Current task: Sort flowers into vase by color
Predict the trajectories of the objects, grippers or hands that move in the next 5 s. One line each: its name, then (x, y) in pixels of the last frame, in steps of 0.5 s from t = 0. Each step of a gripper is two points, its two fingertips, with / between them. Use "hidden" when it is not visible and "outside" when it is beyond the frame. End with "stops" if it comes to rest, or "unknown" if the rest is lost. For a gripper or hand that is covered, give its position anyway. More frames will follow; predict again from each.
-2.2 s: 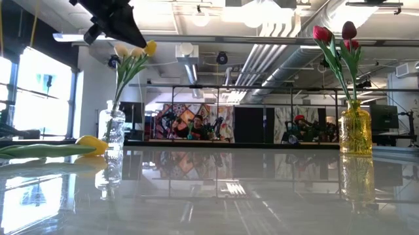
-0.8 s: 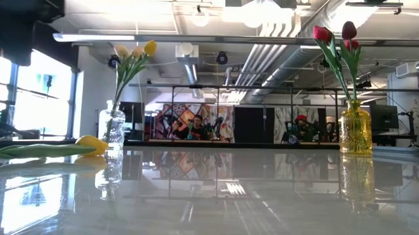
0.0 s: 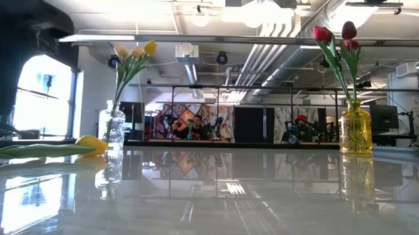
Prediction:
yellow tulip with green stem: (54, 149) (54, 149) (54, 149) (75, 121) (97, 93) (108, 65) (120, 37) (131, 38) (132, 51) (130, 66) (130, 69)
robot's left gripper: outside/(7, 110) outside/(10, 142) outside/(7, 161) (36, 152)/(37, 152) (111, 88)/(111, 88) (116, 35)/(116, 35) (118, 17)/(118, 17) (135, 34)/(135, 34) (135, 48)/(135, 48) (133, 63)/(133, 63) (132, 65)/(132, 65)

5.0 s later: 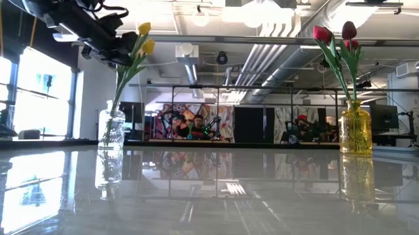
yellow tulip with green stem: (130, 69) (130, 71) (128, 77) (127, 83) stops
robot's left gripper: (132, 65)/(132, 65) (131, 67)/(132, 67) (128, 73)/(131, 72) (120, 87)/(125, 87) (121, 82)/(126, 82) (126, 80)/(129, 80) (124, 80)/(128, 81) (123, 68)/(127, 68) (123, 56)/(126, 56) (122, 33)/(125, 33) (143, 7)/(146, 6)

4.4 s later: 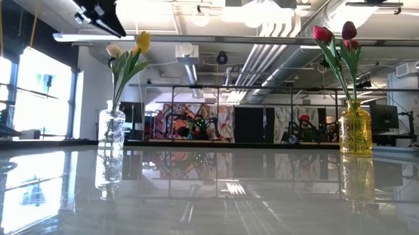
robot's left gripper: (121, 38)/(125, 37) (138, 13)/(141, 12) outside outside outside outside outside outside outside outside outside

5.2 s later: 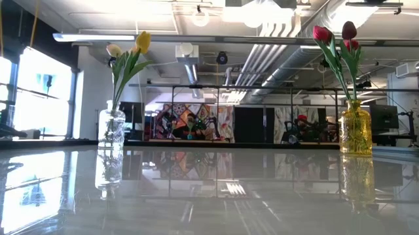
robot's left gripper: outside outside outside outside outside outside outside outside (137, 2)/(137, 2) (126, 20)/(126, 20) (124, 28)/(124, 28)
robot's right gripper: outside outside outside outside outside outside outside outside outside outside (336, 2)/(336, 2)

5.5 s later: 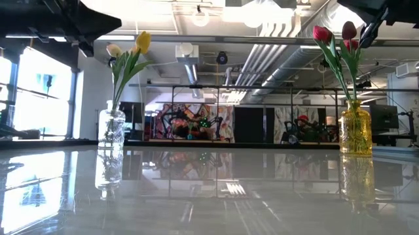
robot's left gripper: (123, 24)/(123, 24) (122, 22)/(122, 22) (122, 19)/(122, 19) (121, 19)/(121, 19) (121, 35)/(121, 35) (119, 52)/(119, 52) (120, 54)/(120, 54) (120, 53)/(120, 53) (110, 50)/(110, 50) (105, 52)/(105, 52) (105, 52)/(105, 52)
robot's right gripper: outside outside outside outside (333, 20)/(333, 20) (334, 24)/(334, 24) (335, 27)/(335, 27) (336, 34)/(336, 34) (334, 39)/(334, 39) (334, 35)/(334, 35) (336, 37)/(336, 37)

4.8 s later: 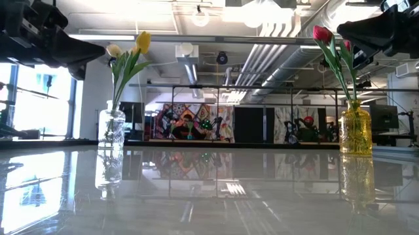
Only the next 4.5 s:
robot's right gripper: (336, 30)/(336, 30) (337, 40)/(337, 40) (337, 45)/(337, 45) (338, 44)/(338, 44) (341, 36)/(341, 36) (341, 40)/(341, 40) stops

